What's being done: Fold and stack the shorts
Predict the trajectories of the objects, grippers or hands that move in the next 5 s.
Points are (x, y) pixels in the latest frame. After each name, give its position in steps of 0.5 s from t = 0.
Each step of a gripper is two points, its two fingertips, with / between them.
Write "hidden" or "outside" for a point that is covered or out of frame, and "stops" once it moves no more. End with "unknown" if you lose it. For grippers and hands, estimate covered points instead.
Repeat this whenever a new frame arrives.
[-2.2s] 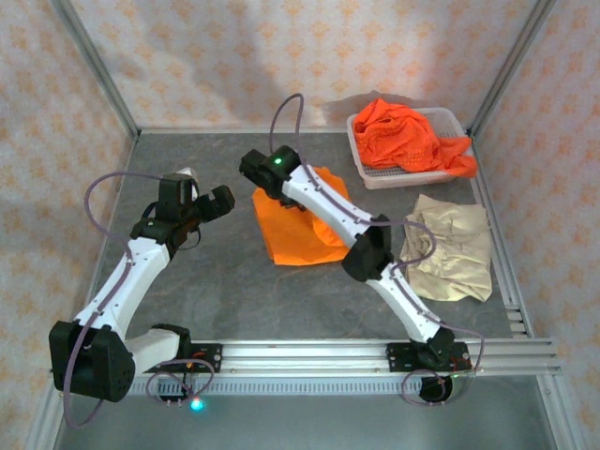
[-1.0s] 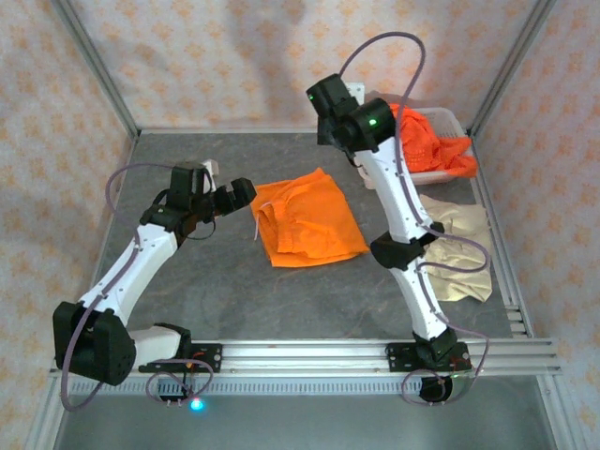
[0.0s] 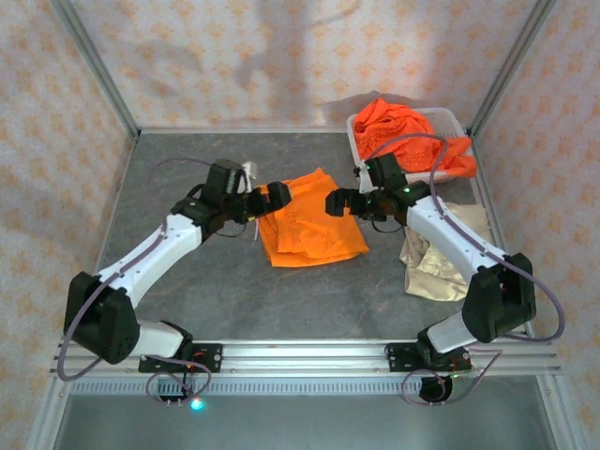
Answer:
light orange shorts: (307, 222) (307, 222) (293, 232) (290, 237) (316, 235) (342, 234) (387, 232) (425, 232) (439, 237) (442, 242) (443, 242)
robot's left gripper: (263, 207)/(288, 196) (295, 233)/(322, 223) (273, 250)/(303, 249) (268, 254)/(298, 255) (266, 253)/(296, 253) (256, 229)/(286, 226) (256, 229)/(287, 225) (257, 229)/(288, 225) (256, 228)/(286, 224) (246, 223)/(277, 219) (243, 224)/(274, 219)
robot's right gripper: (330, 208)/(359, 211) (350, 210)/(377, 218) (337, 213)/(363, 220) (315, 231)/(335, 237) (313, 239)/(314, 239) (352, 219)/(352, 219) (410, 203)/(410, 203) (450, 192)/(450, 192) (483, 220)/(491, 218) (430, 166)/(468, 173) (397, 144)/(426, 149)

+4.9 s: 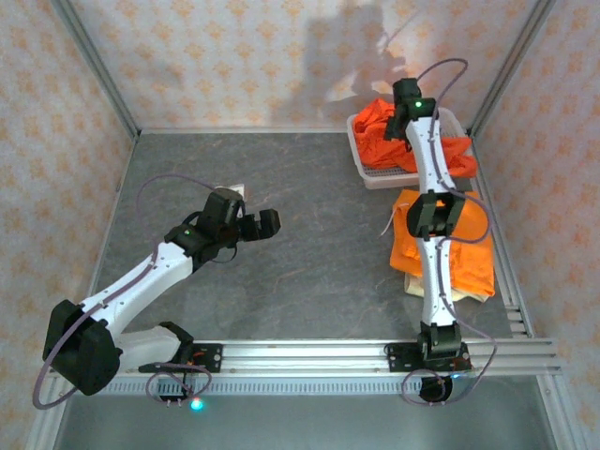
red-orange shorts: (406, 141) (406, 142) (406, 141) (402, 140) (398, 147) (397, 180) (395, 184) (397, 184) (342, 153) (199, 197) (260, 253)
robot's left gripper: (244, 224)/(275, 219) (243, 227)/(274, 222) (242, 227)/(273, 222) (254, 206)/(284, 200) (270, 182)/(299, 177) (273, 185)/(302, 180) (343, 180)/(373, 170) (381, 178)/(381, 178) (315, 87)/(315, 87) (256, 111)/(260, 111) (259, 164)/(296, 169)
robot's right gripper: (398, 136)/(429, 141) (401, 159)/(419, 162) (405, 150)/(405, 150) (413, 94)/(413, 94) (403, 117)/(403, 117) (408, 191)/(408, 191) (394, 189)/(394, 189) (390, 190)/(390, 190) (383, 172)/(399, 171) (366, 181)/(390, 180) (361, 208)/(387, 209)

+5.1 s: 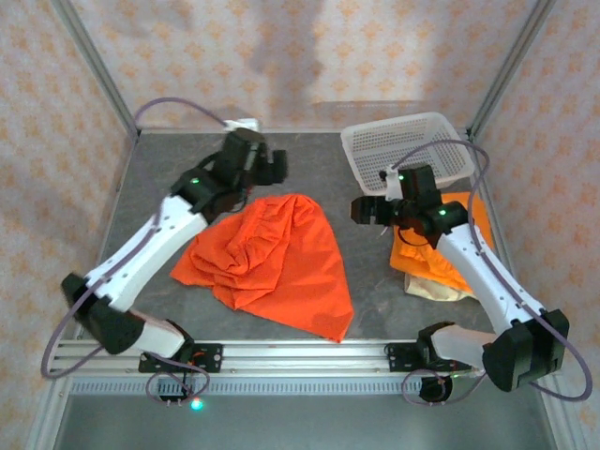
red-orange shorts: (272, 264) (272, 264) (272, 264) (248, 228) (187, 159) (234, 211) (234, 211) (232, 210) (230, 209) (234, 207) (256, 215)
robot's left gripper: (239, 158)/(278, 157) (216, 239)/(240, 230) (234, 250)/(240, 247) (199, 131)/(200, 131) (237, 134)/(239, 133) (215, 192)/(254, 183) (217, 198)/(243, 187) (239, 206)/(257, 199) (245, 204)/(245, 204) (259, 139)/(259, 139) (315, 176)/(328, 170)
robot's right gripper: (355, 209)/(382, 209) (329, 223)/(356, 218) (330, 222)/(357, 216) (325, 212)/(353, 207) (336, 200)/(364, 196) (337, 216)/(366, 215) (288, 240)/(314, 236) (289, 260)/(309, 258) (296, 257)/(296, 257) (298, 253)/(298, 253) (321, 271)/(321, 271)

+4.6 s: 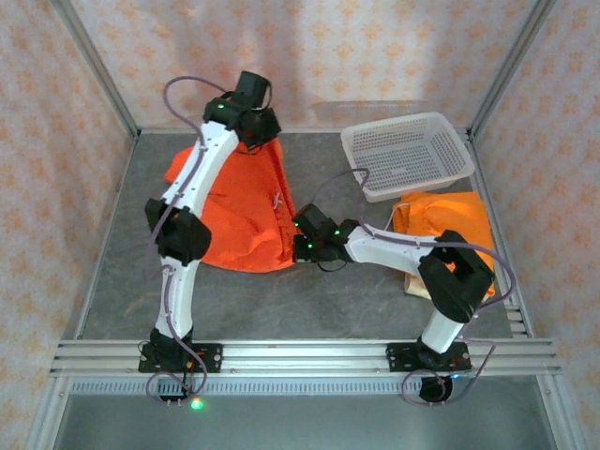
red-orange shorts: (234, 206) (259, 216) (268, 221) (269, 221) (269, 221) (268, 222) (263, 227) (259, 233) stops
robot's left gripper: (269, 135)/(269, 135) (311, 172)/(329, 164) (184, 136)/(213, 115) (184, 193)/(206, 176) (196, 194)/(206, 186) (196, 195)/(196, 195) (173, 213)/(173, 213) (163, 194)/(180, 177) (216, 183)/(234, 167) (231, 194)/(245, 177) (237, 174)/(248, 159)
robot's right gripper: (300, 253)/(300, 253) (324, 272)/(324, 272) (331, 259)/(354, 263) (311, 195)/(336, 198) (319, 180)/(336, 182) (333, 184)/(333, 184) (340, 177)/(340, 177) (335, 176)/(335, 176) (325, 168)/(325, 168) stops

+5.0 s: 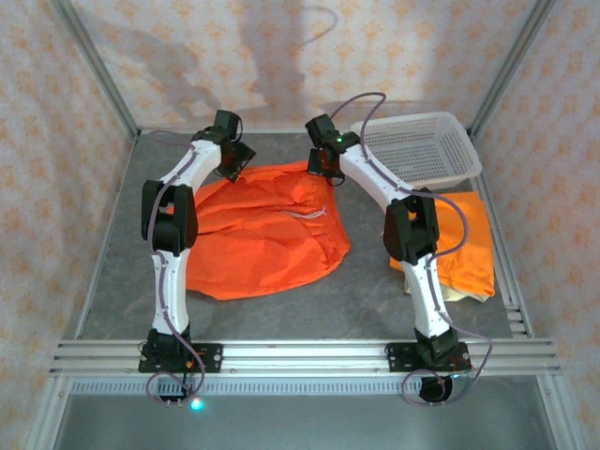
red-orange shorts: (257, 234) (260, 226) (262, 217) (264, 218) (266, 214) (268, 206) (269, 204) (270, 203) (263, 188) (244, 143) (254, 111)
robot's left gripper: (237, 174)/(248, 160) (236, 156)/(236, 156) (195, 124)/(216, 115) (170, 190)/(200, 171) (182, 272)/(204, 253) (210, 229)/(211, 228) (169, 245)/(191, 223) (182, 253)/(195, 239) (181, 215)/(181, 215) (132, 77)/(132, 77) (71, 75)/(71, 75)
robot's right gripper: (323, 170)/(323, 170) (323, 173)/(323, 173) (329, 173)/(329, 173) (317, 162)/(335, 165) (317, 210)/(343, 215) (332, 234)/(355, 241) (336, 250)/(351, 261) (334, 245)/(343, 253) (342, 232)/(342, 232) (324, 104)/(324, 104) (342, 83)/(342, 83)

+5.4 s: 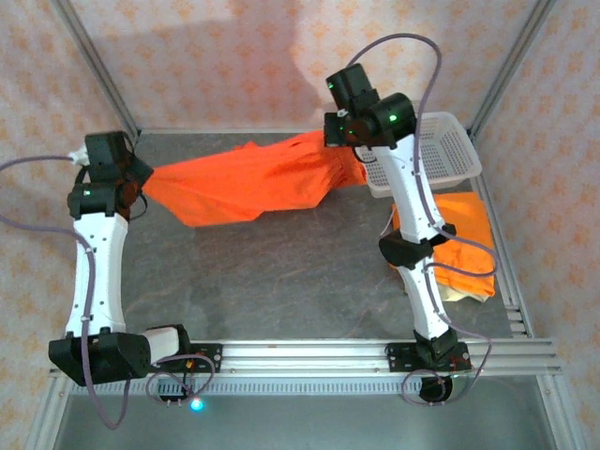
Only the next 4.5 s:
red-orange shorts: (258, 178) (267, 201) (248, 105) (251, 144) (266, 180) (268, 202) (261, 219) (263, 222) (269, 216) (275, 209)
robot's left gripper: (129, 172)/(129, 172) (170, 195)/(170, 195) (104, 39)/(104, 39) (93, 116)/(93, 116) (129, 169)/(129, 169) (141, 178)/(141, 178) (153, 191)/(153, 191) (149, 202)/(149, 202) (149, 217)/(149, 217) (153, 223)/(153, 223)
robot's right gripper: (340, 132)/(340, 132) (318, 164)/(318, 164) (331, 81)/(331, 81) (360, 84)/(360, 84) (350, 154)/(350, 154) (343, 201)/(347, 201) (310, 207)/(333, 206) (309, 235)/(330, 236) (334, 209)/(355, 211) (295, 251)/(319, 235)

